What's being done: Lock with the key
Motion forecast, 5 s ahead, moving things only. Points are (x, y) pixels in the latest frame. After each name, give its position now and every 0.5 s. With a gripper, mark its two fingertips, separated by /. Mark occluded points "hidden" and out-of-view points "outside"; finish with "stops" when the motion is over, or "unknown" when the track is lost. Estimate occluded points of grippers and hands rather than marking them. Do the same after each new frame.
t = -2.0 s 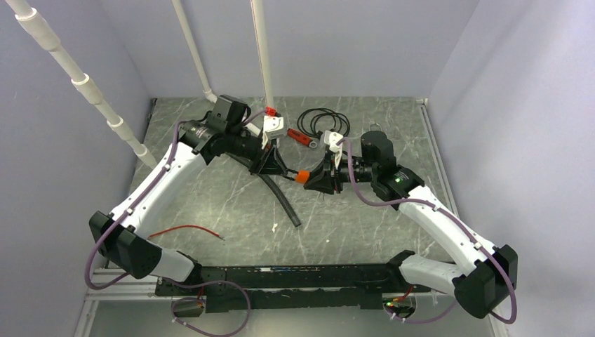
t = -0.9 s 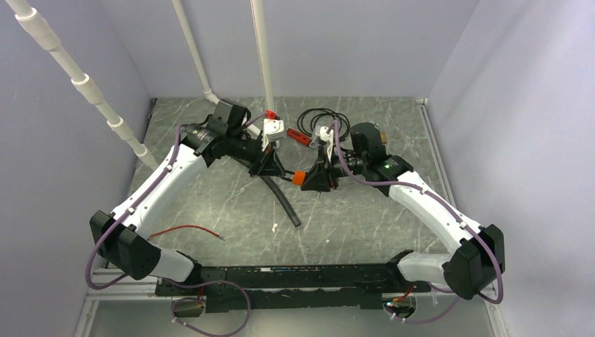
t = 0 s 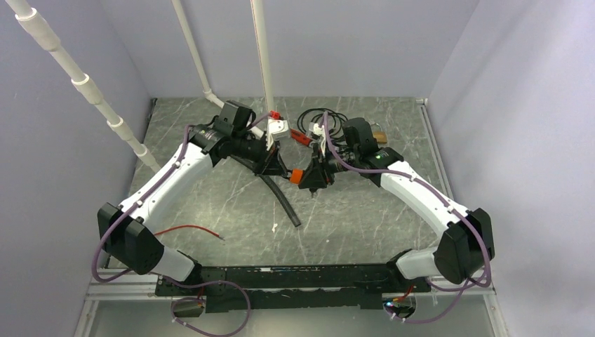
orange padlock: (295, 176) (294, 168) (289, 168) (287, 170) (287, 171) (287, 172) (285, 171) (283, 166) (280, 164) (276, 161) (275, 160)
black-headed keys: (311, 188) hidden (301, 178) (303, 182) (303, 184) (302, 185) (302, 184) (297, 177) (308, 174) (326, 168) (360, 162)
robot's left gripper: (289, 175)/(289, 175) (283, 166)/(283, 167) (280, 163)/(280, 164) (279, 165)/(279, 165) (278, 165)/(279, 167) (282, 167)/(282, 174) (277, 166)/(277, 166) (276, 164)/(276, 164) (276, 164)/(276, 164) (267, 159)/(267, 159) (267, 158)/(267, 158)
robot's right gripper: (297, 184)/(298, 180) (297, 176)/(298, 170) (303, 176)/(306, 158) (299, 181)/(301, 159) (288, 180)/(288, 175) (289, 180)/(289, 174) (299, 179)/(301, 161) (299, 176)/(300, 167) (297, 173)/(297, 172) (315, 169)/(315, 168) (360, 162)/(361, 162)

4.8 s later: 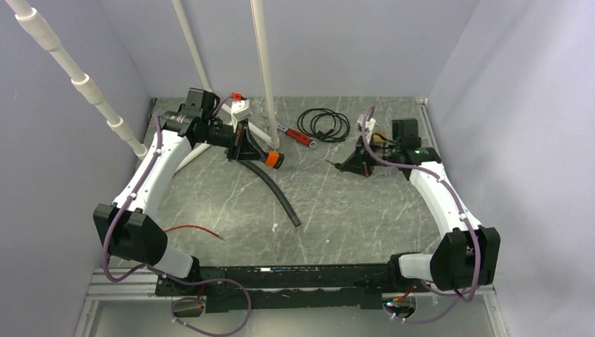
orange padlock: (273, 159) (276, 162) (275, 165) (277, 168) (294, 171) (300, 172) (299, 176) (306, 173) (338, 158) hidden hidden
black-headed keys: (337, 165) (381, 159) (402, 156) (405, 164) (405, 166) hidden (405, 166) (405, 166) hidden (405, 166) (405, 166)
robot's left gripper: (266, 157)/(266, 157) (270, 160)/(270, 160) (269, 163)/(269, 163) (269, 165)/(269, 165) (290, 166)/(290, 166) (296, 169)/(296, 169) (298, 170)/(298, 170) (298, 170)/(299, 170) (259, 148)/(272, 156) (234, 153)/(251, 163) (217, 169)/(234, 179)
robot's right gripper: (340, 167)/(340, 167) (387, 158)/(388, 158) (402, 156)/(402, 156) (402, 158)/(411, 157) (373, 132)/(393, 121) (310, 171)/(321, 151) (294, 186)/(302, 163) (298, 178)/(302, 167) (346, 162)/(355, 157) (370, 170)/(380, 168) (372, 165)/(385, 164)

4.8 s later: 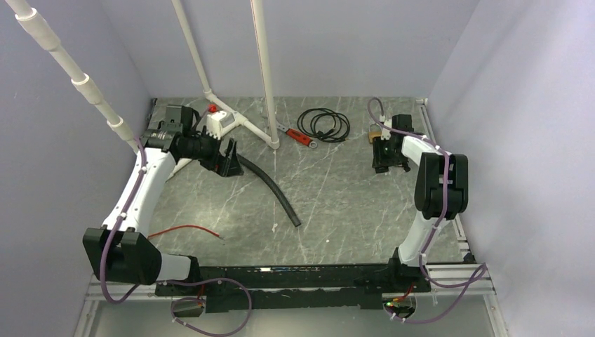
red cable lock: (173, 233) (173, 233) (173, 233) (173, 233) (174, 232) (175, 232) (190, 218) (213, 196) (249, 159) (287, 137) (309, 121)
robot's left gripper: (225, 162)/(243, 171) (185, 183)/(202, 193) (148, 216)/(162, 230) (141, 230)/(149, 245) (142, 235)/(148, 248) (144, 237)/(146, 245) (155, 236)/(157, 244) (181, 200)/(183, 208) (217, 161)/(218, 170) (259, 151)/(261, 158) (286, 142)/(288, 147)
robot's right gripper: (374, 166)/(384, 165) (369, 162)/(389, 162) (369, 152)/(392, 150) (369, 149)/(393, 147) (369, 150)/(393, 148) (370, 149)/(393, 147) (367, 143)/(389, 142) (356, 138)/(376, 136) (330, 161)/(342, 151) (320, 150)/(330, 142) (311, 121)/(313, 118)

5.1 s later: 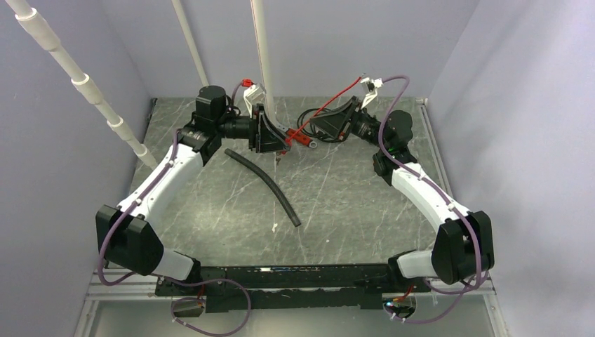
red cable lock: (315, 116) (313, 113) (311, 114) (310, 128) (310, 142) (310, 156) (309, 158) (309, 160) (306, 158) (309, 153) (312, 151)
robot's left gripper: (289, 142)/(290, 147) (294, 144)/(295, 149) (295, 146)/(296, 151) (251, 115)/(259, 128) (281, 135)/(287, 148) (290, 151)/(294, 158) (294, 163)/(295, 164) (290, 160)/(290, 160) (281, 146)/(281, 146) (286, 137)/(286, 137) (290, 130)/(290, 130)
robot's right gripper: (310, 118)/(312, 116) (309, 114)/(310, 113) (309, 114)/(310, 114) (328, 128)/(328, 128) (332, 140)/(332, 139) (328, 145)/(328, 144) (326, 146)/(326, 145) (323, 159)/(328, 141) (326, 178)/(332, 153) (325, 184)/(328, 162) (322, 186)/(323, 166)

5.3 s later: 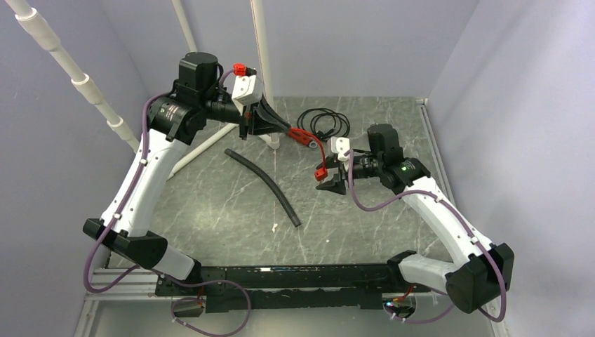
red cable lock: (311, 151) (309, 152) (302, 148) (299, 163) (290, 182) (280, 202) (277, 207) (278, 207) (281, 186) (288, 168) (296, 166)
robot's left gripper: (289, 129)/(289, 129) (281, 127)/(281, 127) (280, 123)/(280, 123) (281, 124)/(281, 124) (282, 126)/(282, 126) (253, 174)/(257, 187) (250, 191)/(253, 203) (261, 203)/(261, 206) (268, 179)/(268, 179) (274, 155)/(274, 155) (284, 155)/(284, 155)
robot's right gripper: (316, 187)/(316, 169) (316, 183)/(316, 173) (315, 188)/(315, 170) (317, 187)/(318, 168) (314, 192)/(314, 171) (321, 190)/(325, 171) (325, 191)/(329, 173) (325, 190)/(330, 173) (324, 190)/(330, 172) (322, 192)/(324, 172) (318, 196)/(317, 175)

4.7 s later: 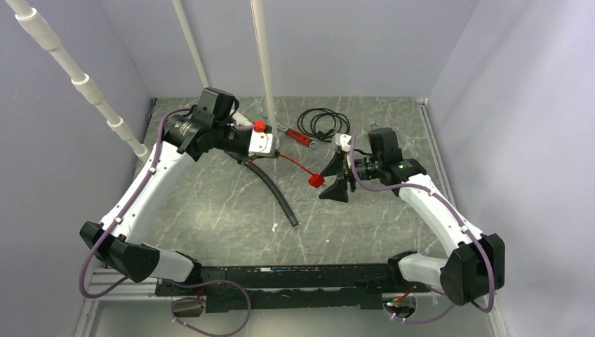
red cable lock: (292, 166) (297, 165) (298, 164) (299, 164) (298, 166) (299, 166) (301, 165) (305, 161) (312, 131) (318, 127) (316, 126)
robot's left gripper: (279, 156)/(279, 156) (285, 153)/(285, 153) (287, 151)/(287, 151) (288, 152)/(288, 152) (278, 144)/(278, 161) (253, 137)/(254, 153) (264, 150)/(263, 162) (270, 156)/(270, 156) (301, 131)/(301, 131) (314, 130)/(314, 130) (316, 132)/(316, 132)
robot's right gripper: (319, 196)/(320, 175) (318, 196)/(316, 177) (318, 196)/(316, 181) (316, 190)/(315, 180) (318, 185)/(318, 181) (322, 187)/(322, 183) (322, 186)/(322, 182) (322, 185)/(322, 180) (314, 157)/(315, 152) (310, 147)/(312, 142) (308, 147)/(309, 142)

